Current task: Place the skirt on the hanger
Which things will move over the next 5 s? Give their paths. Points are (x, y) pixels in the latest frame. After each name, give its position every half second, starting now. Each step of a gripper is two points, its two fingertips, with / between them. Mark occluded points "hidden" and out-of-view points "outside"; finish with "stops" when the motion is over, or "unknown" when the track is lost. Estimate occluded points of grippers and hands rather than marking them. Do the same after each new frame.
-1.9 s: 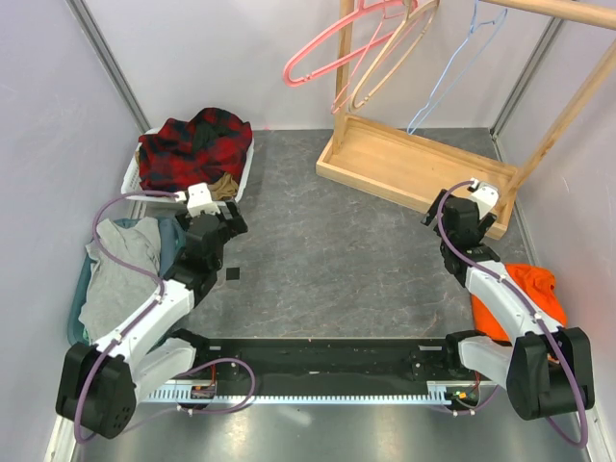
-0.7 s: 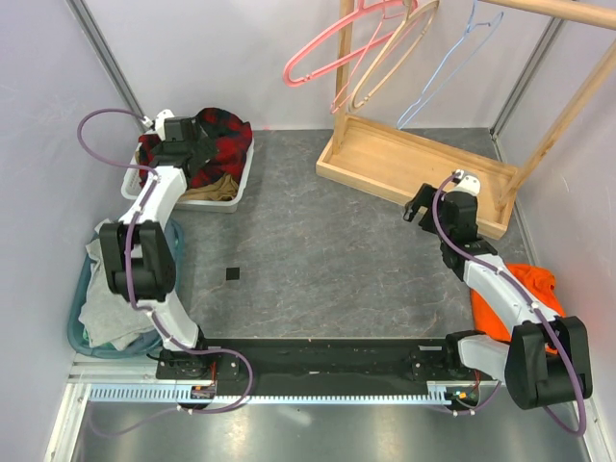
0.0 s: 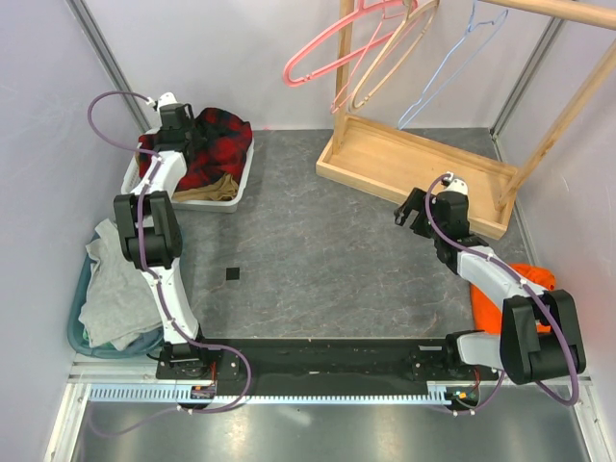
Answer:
red plaid skirt: (194, 150) (203, 145) (219, 171) (229, 189) (247, 196) (269, 200) (311, 251) (330, 275) (333, 277) stops
robot's left gripper: (195, 138)/(195, 138) (199, 109)/(199, 109) (221, 103)/(221, 103) (232, 142)/(232, 142) (228, 155)/(228, 155) (225, 156)/(225, 156) (228, 162)/(228, 162) (266, 230)/(281, 231) (256, 249)/(276, 247) (255, 253)/(270, 250) (267, 247)/(280, 245)
robot's right gripper: (397, 212)/(423, 222) (396, 207)/(422, 217) (384, 205)/(410, 208) (308, 229)/(331, 219) (281, 234)/(296, 229) (316, 202)/(316, 202) (361, 196)/(361, 196) (387, 257)/(387, 257) (392, 260)/(392, 260) stops

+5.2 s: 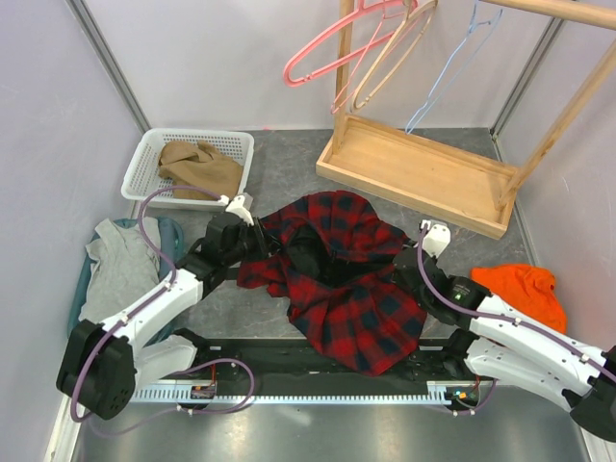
red plaid skirt: (338, 278) (340, 270) (324, 226) (303, 265) (309, 273) stops
beige hanger: (395, 50) (395, 50) (395, 50) (395, 50) (395, 50) (395, 50) (395, 51) (402, 50) (410, 48) (417, 57) (420, 111)
robot's left gripper: (279, 244)/(281, 244) (261, 206)/(261, 206) (213, 164)/(213, 164) (243, 232)/(243, 232) (257, 253)/(257, 253) (249, 241)/(269, 239) (253, 232)/(273, 231) (253, 232)/(273, 231) (254, 231)/(274, 230) (254, 229)/(280, 228) (258, 209)/(286, 210)
robot's right gripper: (398, 261)/(398, 261) (401, 244)/(401, 244) (415, 184)/(415, 184) (399, 257)/(399, 257) (377, 257)/(408, 258) (374, 159)/(413, 159) (358, 88)/(396, 93) (363, 81)/(382, 84) (399, 92)/(399, 92) (414, 97)/(414, 97) (456, 170)/(456, 170)

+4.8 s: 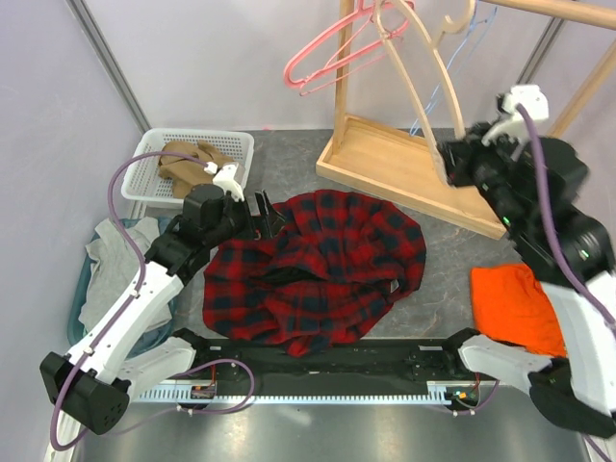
beige hanger: (425, 77) (397, 182) (331, 251) (325, 266) (323, 266) (323, 257) (327, 262) (328, 262) (346, 267) (379, 270) (386, 267)
robot's left gripper: (257, 219)/(285, 219) (260, 190)/(288, 196) (280, 199)/(296, 227) (305, 236)/(305, 249) (306, 247)/(306, 247) (309, 252)/(309, 252) (314, 254)/(314, 254) (314, 252)/(314, 252) (300, 222)/(310, 242) (265, 241)/(287, 248) (259, 260)/(281, 265)
robot's right gripper: (444, 142)/(444, 142) (431, 236)/(431, 236) (389, 276)/(389, 276) (388, 290)/(388, 290) (383, 291)/(392, 269) (353, 254)/(359, 222) (324, 266)/(322, 237) (317, 257)/(318, 245) (331, 258)/(335, 246) (358, 258)/(367, 246) (365, 250)/(375, 239)

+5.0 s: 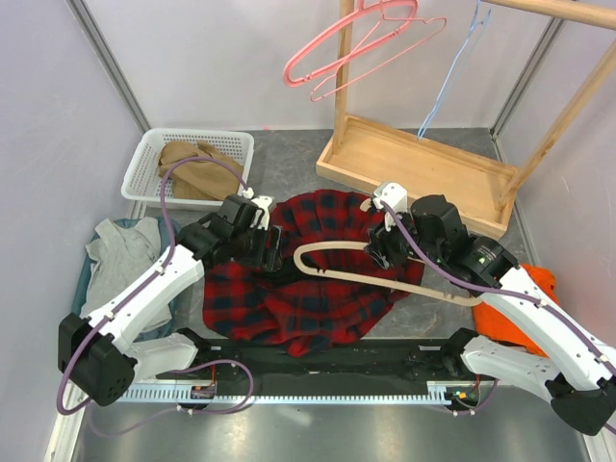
red plaid skirt: (312, 271) (312, 271) (311, 270) (309, 270) (306, 266) (305, 266) (299, 274) (293, 282) (290, 285) (284, 288) (281, 287)
beige hanger: (386, 267) (385, 264) (367, 266) (336, 274) (332, 272) (341, 271) (345, 280) (342, 287) (332, 277) (317, 251) (310, 226)
robot's left gripper: (259, 260)/(281, 265) (267, 266)/(267, 266) (268, 243)/(268, 243) (284, 245)/(284, 245) (278, 232)/(297, 241) (265, 207)/(286, 231) (299, 227)/(301, 261) (309, 263)/(308, 285) (312, 283)/(312, 284) (294, 261)/(294, 262) (285, 241)/(285, 242)
robot's right gripper: (365, 248)/(376, 238) (364, 246)/(375, 235) (343, 250)/(352, 239) (309, 261)/(318, 249) (305, 259)/(315, 247) (322, 254)/(332, 241) (327, 274)/(333, 258) (319, 283)/(323, 266) (319, 283)/(324, 266) (351, 251)/(378, 226) (367, 272)/(389, 267)

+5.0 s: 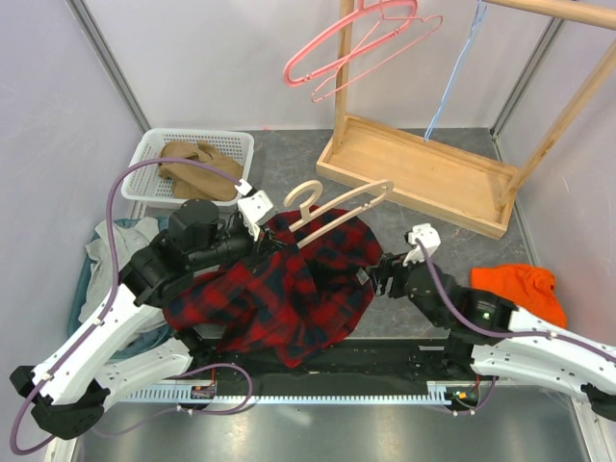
red plaid skirt: (281, 287) (281, 289) (279, 289) (284, 285) (290, 282) (297, 281) (306, 276) (311, 274) (314, 274) (318, 269) (342, 249)
beige hanger: (310, 226) (308, 223) (304, 224) (303, 230) (303, 234) (304, 236) (306, 234) (309, 233) (313, 233) (320, 226) (346, 204)
robot's left gripper: (285, 241)/(285, 242) (284, 239)/(285, 240) (282, 241)/(283, 242) (280, 246)/(281, 247) (279, 249)/(280, 250) (281, 251)/(281, 252) (283, 249)/(284, 250) (285, 246)/(286, 247) (289, 247)/(289, 248) (294, 243)/(294, 244) (318, 213)/(319, 214)
robot's right gripper: (367, 269)/(390, 263) (372, 275)/(384, 275) (361, 260)/(370, 259) (373, 238)/(373, 238) (376, 198)/(376, 198) (386, 197)/(386, 197) (398, 187)/(398, 187) (405, 188)/(405, 188) (402, 188)/(402, 188) (383, 192)/(383, 192) (386, 182)/(386, 182)

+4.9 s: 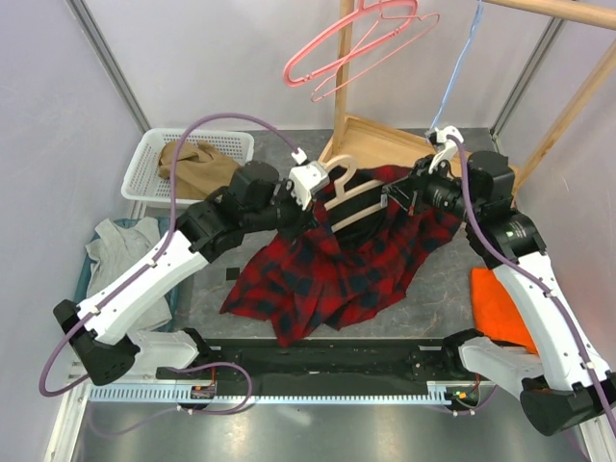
red plaid skirt: (340, 252) (354, 233) (348, 275) (349, 284) (353, 292) (357, 296) (363, 287) (361, 277) (353, 281) (352, 283) (340, 280)
beige hanger: (345, 204) (353, 203) (359, 243) (358, 258) (356, 265) (357, 268) (364, 261) (359, 249) (355, 254) (354, 255) (342, 251)
robot's left gripper: (317, 221)/(318, 222) (324, 215)/(324, 216) (330, 258)/(330, 259) (329, 266)/(329, 267) (327, 275)/(327, 277) (324, 266)/(325, 270) (302, 233)/(310, 251) (302, 202)/(316, 239) (338, 225)/(339, 255) (344, 246)/(344, 259) (341, 252)/(341, 252)
robot's right gripper: (384, 188)/(384, 188) (402, 181)/(402, 181) (384, 242)/(393, 237) (373, 254)/(382, 233) (359, 267)/(362, 246) (356, 264)/(356, 264) (366, 260)/(366, 260) (359, 245)/(359, 245) (355, 251)/(355, 251) (354, 251)/(354, 251) (355, 253)/(356, 241)

